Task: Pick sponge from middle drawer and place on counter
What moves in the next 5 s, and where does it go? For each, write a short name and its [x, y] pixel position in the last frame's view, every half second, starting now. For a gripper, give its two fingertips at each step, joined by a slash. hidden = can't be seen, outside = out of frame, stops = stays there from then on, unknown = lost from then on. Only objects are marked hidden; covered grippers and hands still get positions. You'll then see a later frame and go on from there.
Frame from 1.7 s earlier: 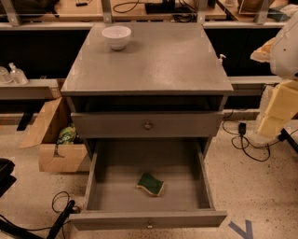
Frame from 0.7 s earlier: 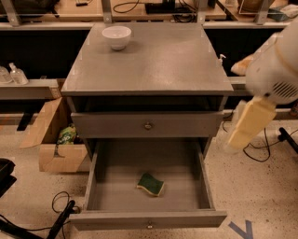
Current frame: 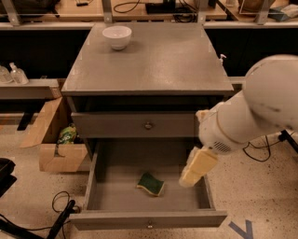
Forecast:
robot gripper: [183, 184]/[197, 114] [165, 185]/[184, 123] [155, 178]/[178, 121] [149, 170]/[175, 117] [145, 170]/[170, 120] [144, 178]/[161, 128] [149, 190]/[158, 142] [150, 196]/[157, 150] [151, 199]/[157, 156] [151, 199]/[156, 163] [149, 196]/[153, 174]

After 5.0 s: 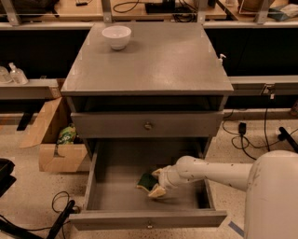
green and yellow sponge: [150, 184] [147, 184] [143, 183] [138, 173] [146, 150] [160, 127] [171, 122] [178, 121] [182, 114] [184, 93] [186, 71]
robot gripper: [149, 196]/[153, 174] [146, 194]/[149, 174] [142, 192]/[145, 174] [137, 182]/[142, 164] [145, 160]/[150, 141] [161, 137]/[163, 117] [174, 130]/[171, 110] [182, 129]/[176, 109] [184, 120]/[179, 102] [186, 99]/[184, 83] [187, 77]/[189, 64]

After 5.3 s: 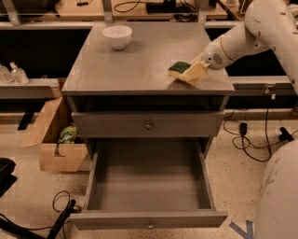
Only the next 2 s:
green and yellow sponge: [183, 73] [177, 73] [175, 73] [176, 73] [179, 73]
robot gripper: [182, 78]/[186, 66] [175, 79]/[182, 66] [173, 79]/[181, 66] [171, 81]/[181, 65] [167, 87]/[182, 61]

